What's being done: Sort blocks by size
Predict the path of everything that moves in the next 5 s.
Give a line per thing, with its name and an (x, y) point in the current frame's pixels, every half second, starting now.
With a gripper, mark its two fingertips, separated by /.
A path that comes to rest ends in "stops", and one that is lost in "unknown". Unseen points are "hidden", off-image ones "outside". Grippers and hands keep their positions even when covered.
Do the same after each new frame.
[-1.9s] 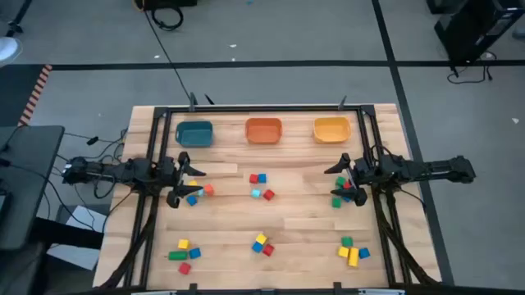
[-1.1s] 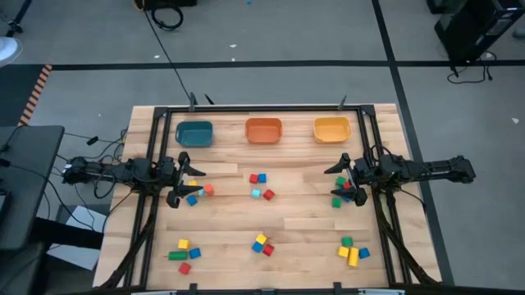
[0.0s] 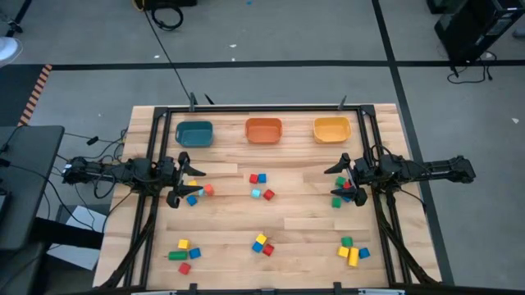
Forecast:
robot's right gripper: (330, 192)/(324, 173) (330, 192)/(324, 173) (330, 191)/(324, 173) (330, 191)/(324, 172) (333, 184)/(326, 166) (333, 164)/(331, 148) (335, 156)/(335, 141) (333, 159)/(338, 143) (339, 176)/(351, 164) (340, 191)/(353, 180) (340, 201)/(350, 188)

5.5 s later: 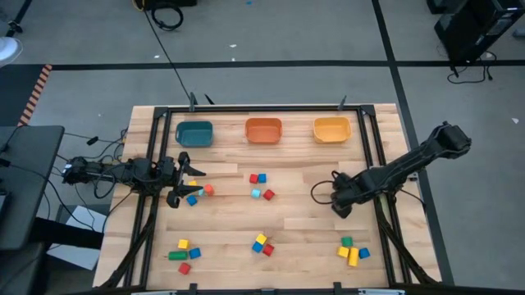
robot's right gripper: (342, 205)/(353, 194) (340, 202)/(349, 193) (342, 202)/(347, 198) (335, 192)/(340, 187) (302, 162)/(307, 156) (265, 141)/(269, 135) (265, 133)/(268, 128) (264, 134)/(268, 129) (262, 136)/(267, 129) (264, 134)/(269, 128) (264, 131)/(270, 124)

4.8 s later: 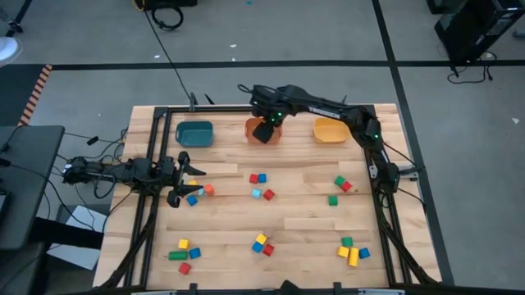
robot's right gripper: (264, 132)/(269, 125) (279, 140)/(285, 133) (315, 155)/(324, 150) (331, 181)/(342, 175) (343, 217)/(355, 212) (339, 247)/(353, 243) (337, 256)/(351, 253) (334, 254)/(348, 251) (333, 257)/(345, 255) (333, 256)/(341, 255) (328, 252)/(335, 251)

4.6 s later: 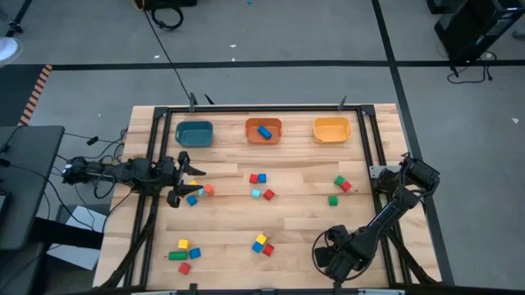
robot's right gripper: (333, 256)/(341, 255) (327, 248)/(334, 247) (336, 217)/(343, 215) (332, 174)/(339, 172) (327, 135)/(334, 133) (324, 132)/(331, 129) (325, 130)/(333, 126) (328, 129)/(337, 125) (325, 158)/(333, 156) (322, 207)/(330, 207) (314, 213)/(322, 214)

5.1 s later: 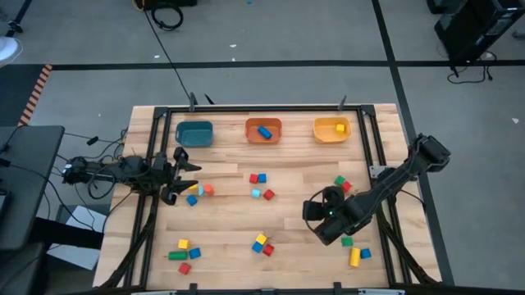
robot's left gripper: (202, 170)/(199, 183) (201, 155)/(201, 167) (197, 144)/(204, 152) (193, 158)/(203, 160) (192, 190)/(202, 190) (189, 203)/(200, 203) (185, 205)/(198, 205) (187, 203)/(200, 202) stops
robot's right gripper: (315, 210)/(323, 211) (321, 204)/(330, 204) (332, 201)/(341, 199) (346, 189)/(353, 185) (345, 189)/(351, 185) (345, 190)/(351, 184) (342, 192)/(348, 187) (340, 191)/(345, 186) (341, 194)/(347, 189) stops

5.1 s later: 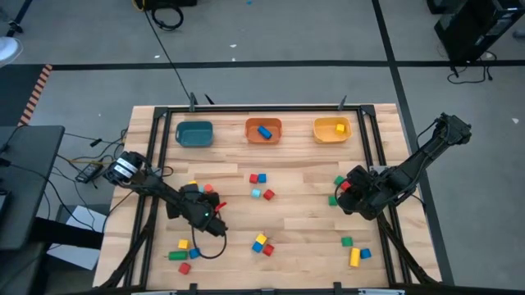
robot's left gripper: (187, 202)/(198, 199) (191, 203)/(198, 202) (195, 216)/(203, 215) (202, 175)/(210, 177) (195, 134)/(202, 137) (194, 134)/(200, 136) (190, 129)/(200, 131) (193, 131)/(204, 135) (203, 143)/(213, 150) (207, 168)/(212, 179) (199, 177)/(203, 190)
robot's right gripper: (341, 194)/(347, 190) (341, 195)/(346, 190) (338, 197)/(343, 192) (337, 198)/(342, 193) (334, 192)/(340, 189) (331, 182)/(337, 181) (330, 175)/(337, 174) (330, 176)/(337, 175) (330, 179)/(337, 177) stops

